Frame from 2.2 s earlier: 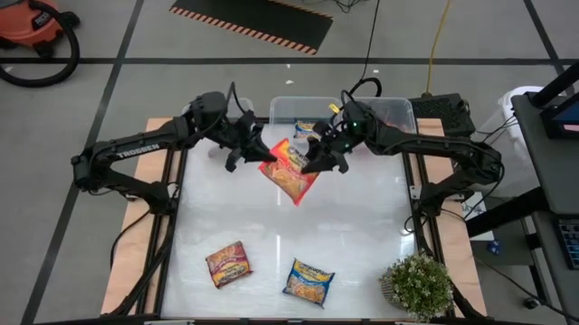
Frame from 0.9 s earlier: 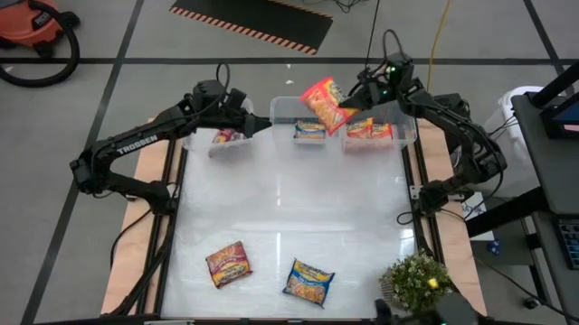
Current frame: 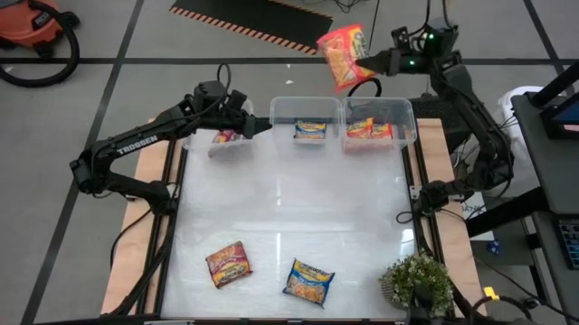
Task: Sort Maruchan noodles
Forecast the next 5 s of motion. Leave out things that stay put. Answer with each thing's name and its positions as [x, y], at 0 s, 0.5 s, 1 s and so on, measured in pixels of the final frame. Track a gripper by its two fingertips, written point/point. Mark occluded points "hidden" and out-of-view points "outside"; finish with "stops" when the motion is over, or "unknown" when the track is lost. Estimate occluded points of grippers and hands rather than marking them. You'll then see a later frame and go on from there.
orange noodle packet: [346, 57] [356, 83] [365, 104] [370, 119] [371, 125] [378, 125] stops
robot's left gripper: [266, 123]/[271, 126] [266, 122]/[271, 125] [267, 124]/[272, 127] [271, 134]/[276, 137] [265, 145]/[271, 150] [252, 162]/[257, 169] [242, 177]/[246, 184] [233, 191]/[237, 201] [233, 194]/[236, 204] stops
robot's right gripper: [356, 62]/[356, 62] [358, 84]/[361, 82] [374, 110]/[377, 107] [376, 121]/[379, 116] [374, 125]/[379, 117] [367, 114]/[376, 106] [349, 168]/[357, 159] [335, 240]/[338, 225] [334, 277]/[332, 261] [331, 281]/[328, 266] [335, 282]/[330, 269]

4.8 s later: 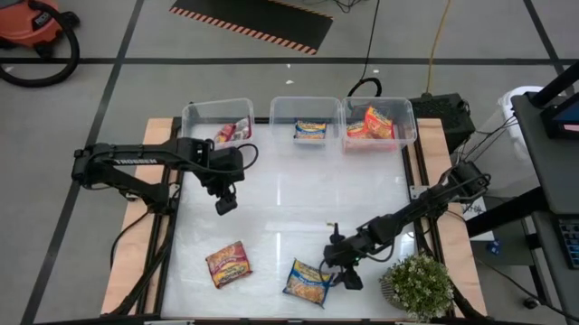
blue noodle packet: [308, 283] [308, 276] [307, 269] [312, 219] [314, 170] [316, 154] [319, 148] [317, 148] [314, 150] [300, 161] [292, 161]
robot's left gripper: [231, 198]/[235, 207] [234, 195]/[238, 204] [237, 192]/[242, 202] [270, 174]/[273, 181] [281, 147]/[287, 159] [297, 141]/[301, 155] [306, 148]/[310, 158] [306, 152]/[308, 162] [305, 154]/[306, 158] [286, 165]/[287, 170] [280, 163]/[280, 168]
robot's right gripper: [333, 283]/[330, 268] [329, 282]/[326, 275] [322, 266]/[322, 266] [319, 211]/[319, 211] [320, 158]/[320, 158] [324, 139]/[324, 139] [323, 135]/[323, 135] [320, 135]/[320, 135] [318, 133]/[318, 132] [319, 141]/[319, 139] [311, 151]/[311, 143]

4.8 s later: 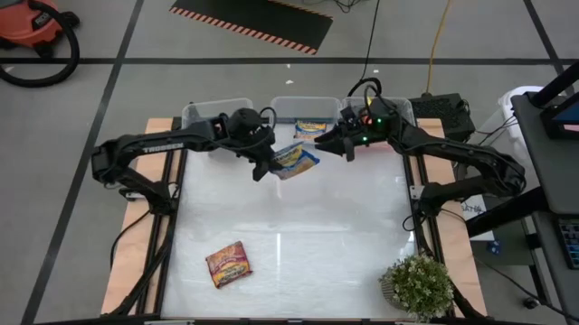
blue noodle packet: [293, 161] [290, 162] [290, 160] [292, 154] [294, 138] [296, 117] [298, 107] [300, 113] [297, 120] [294, 128] [293, 129]
robot's left gripper: [282, 162]/[283, 168] [280, 164]/[280, 170] [280, 162]/[281, 168] [280, 158]/[283, 164] [258, 140]/[266, 148] [244, 142]/[254, 150] [243, 143]/[253, 151] [237, 149]/[245, 160] [236, 148]/[244, 158] [227, 159]/[234, 169] [202, 206]/[208, 216]
robot's right gripper: [315, 145]/[315, 140] [303, 160]/[300, 151] [300, 165]/[298, 156] [300, 157]/[300, 154] [304, 141]/[304, 139] [308, 106]/[309, 106] [303, 115]/[306, 117] [307, 116]/[310, 117] [306, 106]/[311, 109] [315, 85]/[319, 87] [313, 96]/[315, 95]

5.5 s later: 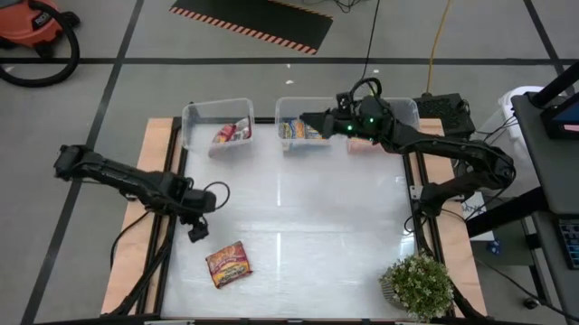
dark red noodle packet: [229, 265] [229, 265] [229, 265] [235, 260] [244, 252] [256, 236] [270, 208] [276, 170] [265, 131] [240, 115] [229, 121]
robot's left gripper: [198, 226]/[203, 238] [207, 244]/[208, 257] [206, 248]/[204, 263] [215, 255]/[213, 270] [221, 254]/[221, 254] [237, 239]/[237, 239] [253, 206]/[253, 206] [259, 167]/[259, 167] [250, 129]/[250, 129] [225, 112]/[225, 113] [212, 113]/[212, 113]
robot's right gripper: [301, 115]/[304, 114] [292, 147]/[294, 144] [291, 152]/[293, 148] [292, 151]/[294, 147] [296, 138]/[297, 134] [297, 138]/[298, 136] [297, 158]/[296, 155] [323, 170]/[321, 166] [350, 166]/[347, 161] [357, 154]/[355, 149] [352, 131]/[353, 128]

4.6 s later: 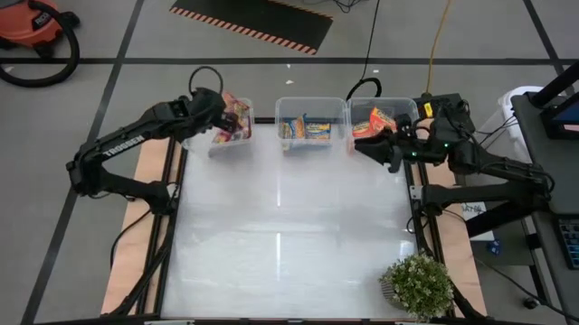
dark red noodle packet: [234, 113] [228, 123] [225, 129] stops
robot's left gripper: [219, 111]/[220, 111] [212, 116]/[212, 116] [220, 130]/[226, 129] [227, 118]/[232, 118] [234, 122]/[237, 125] [243, 149]/[243, 150] [246, 156]/[246, 156] [260, 167]/[260, 167] [259, 172]/[259, 172] [253, 177]/[253, 178] [246, 175]/[246, 176]
robot's right gripper: [355, 147]/[355, 143] [352, 130]/[354, 126] [352, 131]/[353, 128] [352, 139]/[352, 135] [354, 144]/[353, 140] [356, 148]/[356, 148] [355, 155]/[355, 155] [353, 163]/[353, 163] [351, 167]/[351, 167] [355, 174]/[355, 174] [360, 173]/[360, 173]

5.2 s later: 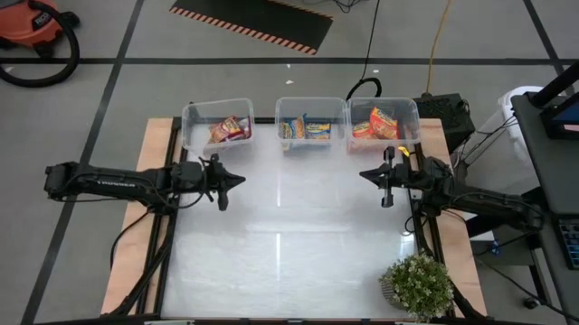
robot's left gripper: [245, 179]/[246, 180] [245, 183]/[245, 183] [239, 181]/[240, 181] [233, 182]/[233, 182] [232, 181]/[233, 182] [232, 178]/[233, 179] [232, 178]/[233, 179] [232, 179]/[232, 179] [233, 181]/[233, 182] [230, 178]/[230, 178] [227, 180]/[227, 180]
robot's right gripper: [360, 174]/[360, 174] [361, 173]/[361, 173] [367, 171]/[367, 171] [368, 173]/[368, 173] [367, 172]/[367, 172] [366, 175]/[366, 175] [364, 185]/[364, 185] [364, 188]/[364, 188] stops

